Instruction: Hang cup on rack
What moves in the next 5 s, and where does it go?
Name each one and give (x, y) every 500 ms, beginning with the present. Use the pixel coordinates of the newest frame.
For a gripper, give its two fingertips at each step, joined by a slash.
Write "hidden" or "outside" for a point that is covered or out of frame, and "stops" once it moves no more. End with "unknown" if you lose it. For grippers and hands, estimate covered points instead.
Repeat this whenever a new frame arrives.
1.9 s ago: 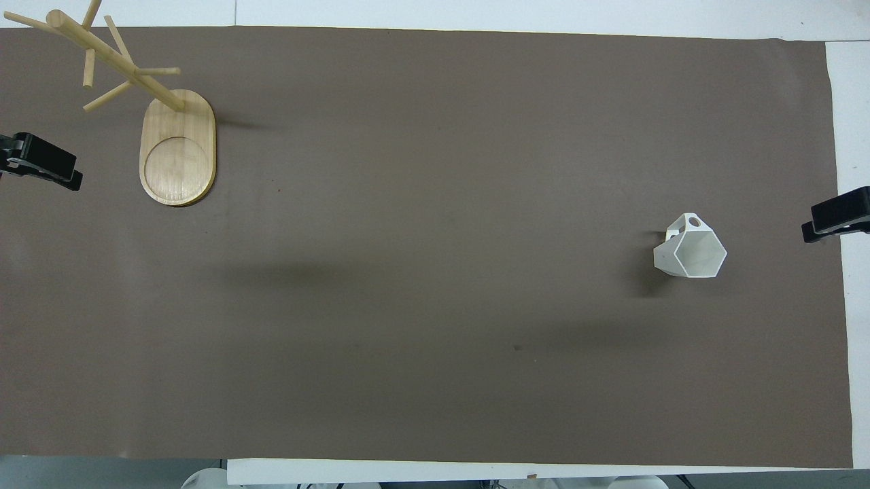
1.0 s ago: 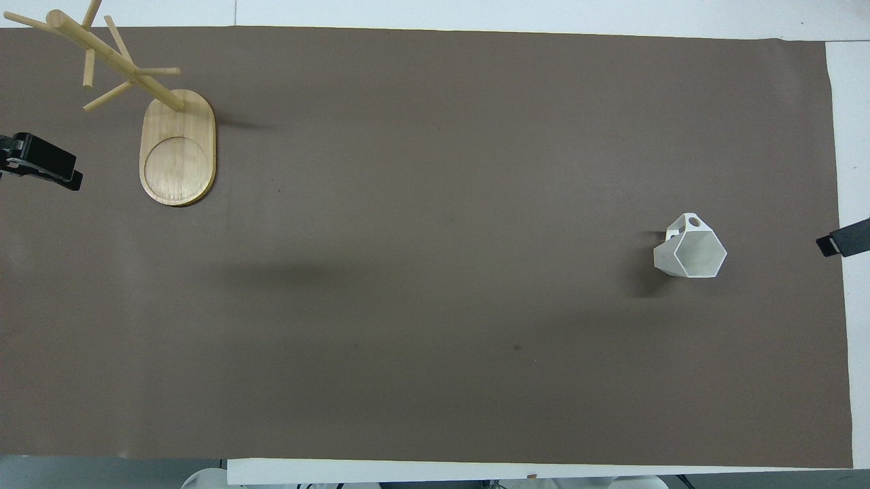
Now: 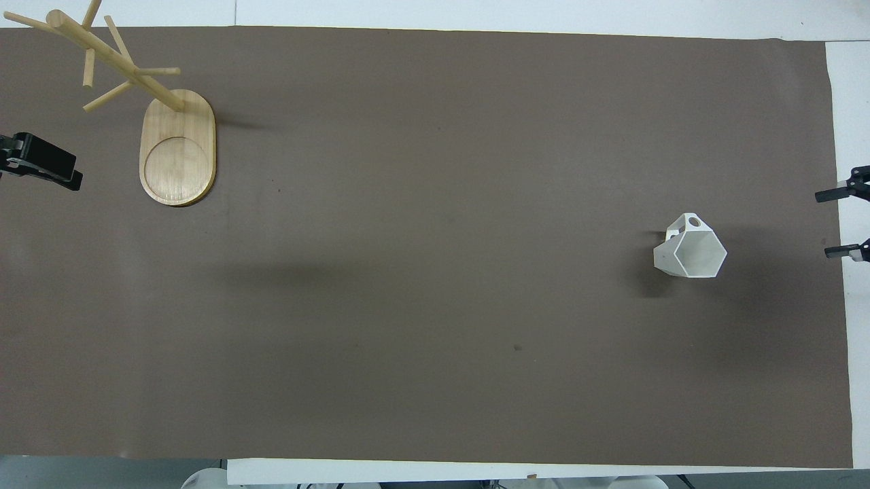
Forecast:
white hexagonal cup: (691, 249) (691, 249) (691, 249) (691, 249) (690, 248) (687, 249) (668, 238) (575, 197) (443, 179) (361, 191) (328, 200)
robot's left gripper: (71, 181)/outside (71, 181)/outside (71, 181)/outside (71, 181)/outside (71, 181)/outside (71, 181)/outside (71, 181)/outside (72, 190)/outside (129, 171)/(56, 168) (207, 160)/(139, 161) (285, 170)/(222, 172)
robot's right gripper: (818, 199)/(826, 250) (740, 218)/(755, 266) (706, 228)/(718, 275) (683, 233)/(695, 281) (676, 231)/(687, 279) (662, 235)/(673, 281) (632, 225)/(641, 264) (535, 181)/(539, 223) (425, 163)/(418, 203) (346, 188)/(336, 230) (323, 191)/(312, 236)

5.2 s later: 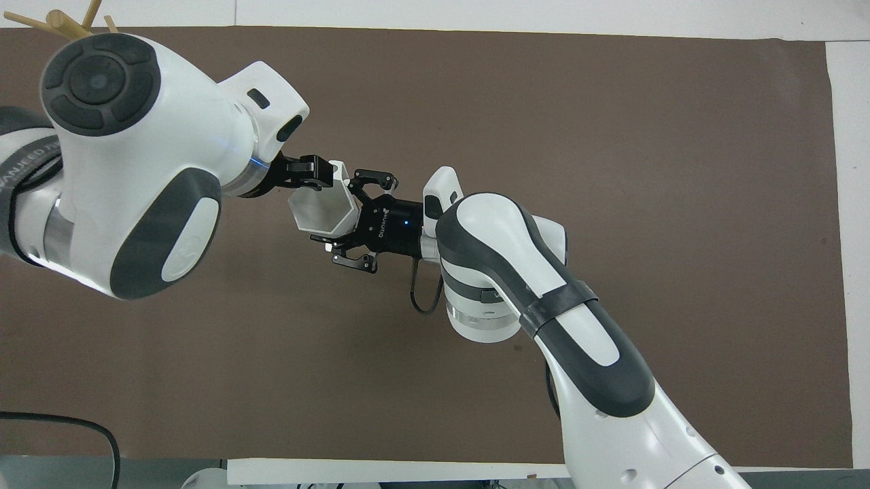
white hexagonal cup: (324, 202) (328, 200) (331, 199) (336, 192) (337, 175) (309, 133) (244, 95) (198, 92) (197, 92) (187, 96) (177, 95)
robot's left gripper: (314, 183)/(250, 183) (319, 194)/(264, 194) (302, 199)/(294, 199) (306, 200)/(299, 201) (309, 187)/(302, 188) (279, 142)/(273, 145) (214, 113)/(210, 116) (175, 112)/(171, 115) (172, 112)/(168, 115) (159, 109)/(153, 115) (150, 99)/(136, 112)
robot's right gripper: (324, 190)/(313, 235) (327, 188)/(315, 233) (330, 187)/(317, 231) (340, 177)/(323, 231) (409, 154)/(387, 207) (550, 146)/(542, 200) (696, 173)/(694, 224) (811, 176)/(792, 227) (867, 228)/(813, 255) (862, 233)/(787, 242) outside/(800, 251)

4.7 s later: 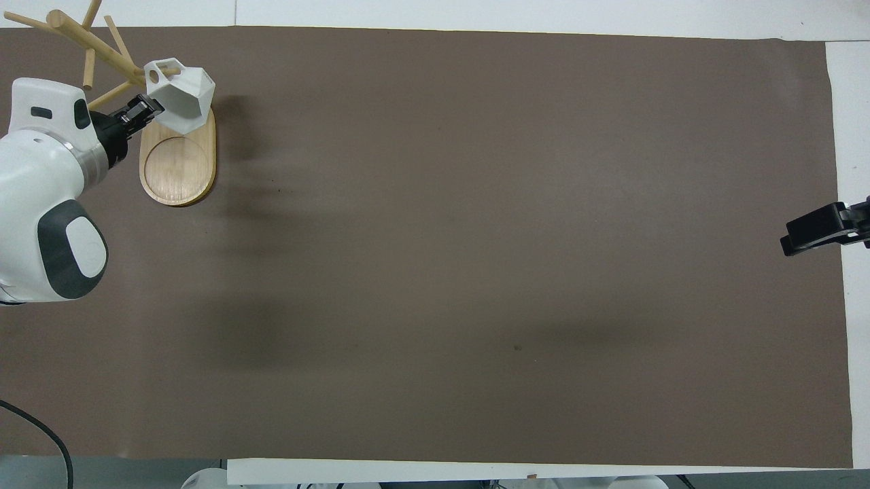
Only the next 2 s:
robot's left gripper: (153, 105)/(141, 115) (141, 100)/(120, 118) (93, 139)/(28, 164) (50, 187)/outside (94, 183)/(21, 183)
robot's right gripper: (865, 240)/(789, 247) outside/(799, 252) outside/(802, 250) outside/(805, 246) outside/(810, 243)

